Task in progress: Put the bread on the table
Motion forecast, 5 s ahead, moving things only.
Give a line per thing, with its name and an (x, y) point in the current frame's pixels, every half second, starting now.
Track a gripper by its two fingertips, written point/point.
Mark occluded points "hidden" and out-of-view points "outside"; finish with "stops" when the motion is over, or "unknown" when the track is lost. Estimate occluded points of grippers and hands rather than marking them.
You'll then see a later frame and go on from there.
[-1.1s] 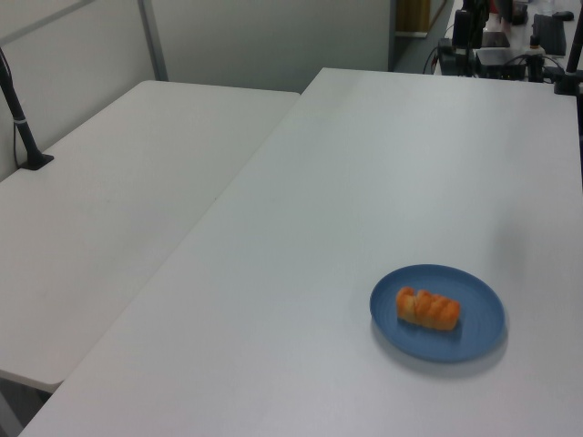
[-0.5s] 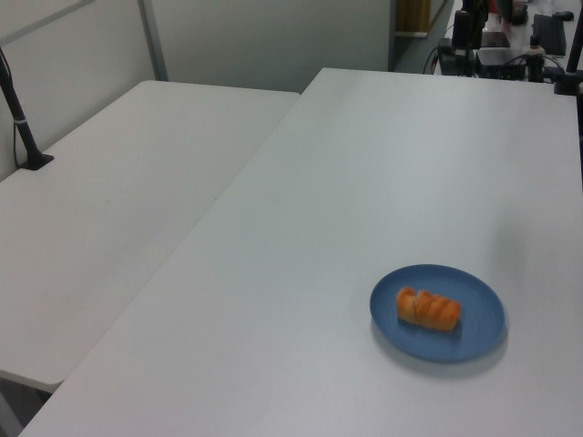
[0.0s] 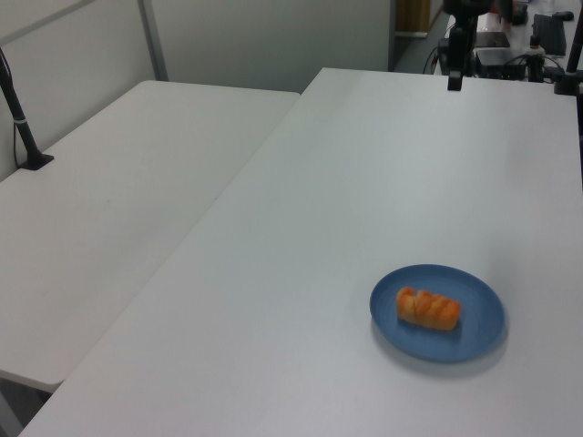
golden bread roll: (428, 309) (428, 309) (428, 309) (428, 309) (428, 309) (428, 309) (427, 308) (427, 287) (425, 241) (424, 181) (430, 117)
gripper: (462, 74)/(454, 92) (468, 126)/(459, 150) (458, 206)/(446, 234) (443, 260)/(429, 291) (442, 282)/(428, 315) (436, 291)/(422, 321) (431, 306)/(426, 316) (429, 294)/(427, 300) (424, 236)/(421, 241) (424, 185)/(422, 189) (431, 117)/(429, 121)

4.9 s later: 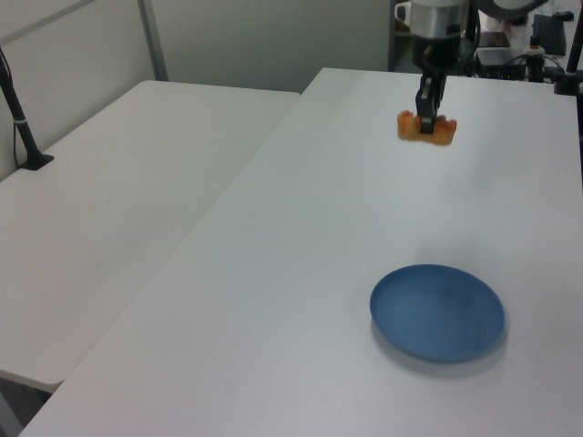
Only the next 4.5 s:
golden bread roll: (426, 128) (442, 85) (457, 68) (449, 70) (431, 80) (407, 96) (389, 117) (376, 128) stops
gripper: (429, 128)/(427, 132) (445, 84)/(444, 88) (459, 68)/(459, 71) (451, 70)/(451, 73) (432, 81)/(431, 85) (409, 95)/(408, 99) (389, 117)/(388, 120) (385, 113)/(379, 126) (383, 104)/(373, 123) (378, 88)/(368, 105)

